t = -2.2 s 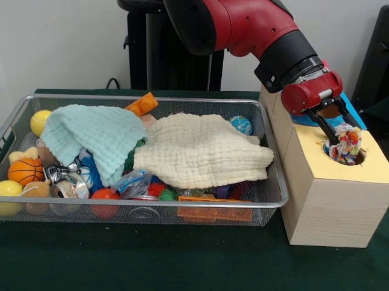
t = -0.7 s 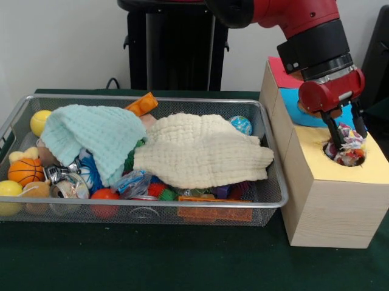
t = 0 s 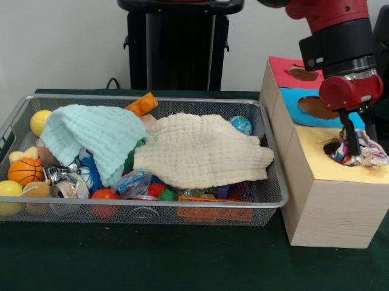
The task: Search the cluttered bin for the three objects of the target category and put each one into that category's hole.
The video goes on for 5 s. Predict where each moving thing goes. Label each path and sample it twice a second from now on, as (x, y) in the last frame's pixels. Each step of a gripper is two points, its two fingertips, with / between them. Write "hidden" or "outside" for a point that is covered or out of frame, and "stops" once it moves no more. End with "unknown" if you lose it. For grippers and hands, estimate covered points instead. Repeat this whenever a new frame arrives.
crumpled colorful paper wrapper: (360, 149) (357, 151) (336, 151) stops
gripper: (371, 146)/(360, 151) (376, 149)/(367, 149) (346, 173)/(336, 169) (289, 186)/(277, 181) (252, 196)/(236, 193) (242, 188)/(222, 186) (272, 178)/(252, 177) (280, 163)/(260, 163) (281, 145)/(264, 145) (286, 137)/(268, 136) (295, 127)/(277, 126)

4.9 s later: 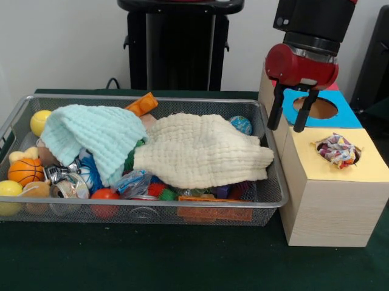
gripper: (293, 129)/(276, 128) (311, 127)/(292, 127) (332, 130)/(311, 132) (340, 130)/(340, 130) (345, 129)/(345, 129) (346, 128)/(346, 128) (356, 123)/(356, 123) (371, 116)/(371, 116) (357, 116)/(357, 116) (344, 117)/(344, 117) (334, 121)/(334, 121)

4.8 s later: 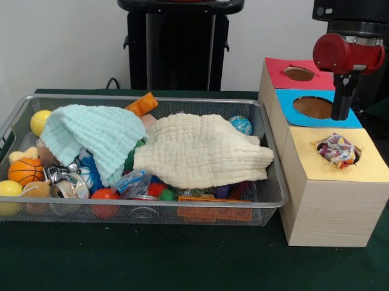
gripper: (338, 118)/(338, 118) (326, 129)/(326, 129) (315, 137)/(315, 137) (322, 135)/(322, 135) (330, 135)/(330, 135) (338, 128)/(338, 128) (342, 122)/(342, 122) (342, 121)/(342, 121) (341, 123)/(341, 123) (335, 132)/(335, 132) (326, 138)/(326, 138)

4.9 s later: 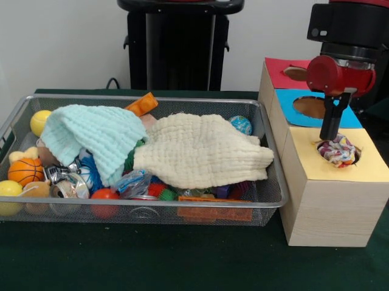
gripper: (328, 138)/(328, 138) (326, 141)/(326, 141) (340, 140)/(340, 140) (346, 158)/(346, 158) (336, 184)/(336, 184) (337, 188)/(337, 188) (337, 187)/(337, 187) (337, 172)/(337, 172) (346, 156)/(346, 156) (358, 137)/(358, 137) (333, 121)/(333, 121)

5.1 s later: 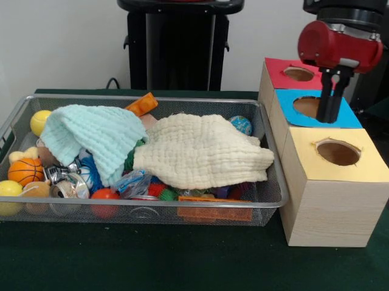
gripper: (324, 120)/(324, 120) (256, 126)/(256, 126) (204, 135)/(204, 135) (164, 132)/(164, 132) (123, 128)/(100, 129) (107, 123)/(82, 126) (130, 116)/(109, 122) (146, 122)/(128, 130) (137, 124)/(118, 132) (129, 126)/(111, 133) (137, 134)/(121, 143)

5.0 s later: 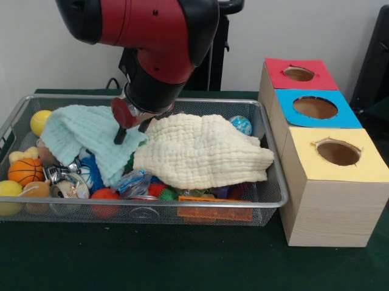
light blue cloth: (95, 138) (98, 136) (99, 136) (100, 131) (107, 118) (125, 101) (147, 83) (156, 66) (165, 55) (177, 52) (186, 65)
gripper: (139, 136)/(123, 144) (141, 139)/(129, 146) (133, 141)/(133, 141) (134, 131)/(134, 131) (142, 94)/(142, 94) (155, 62)/(155, 62) (165, 45)/(165, 45) (170, 27)/(170, 27) (180, 12)/(180, 12) (196, 18)/(196, 18) (202, 29)/(202, 29)

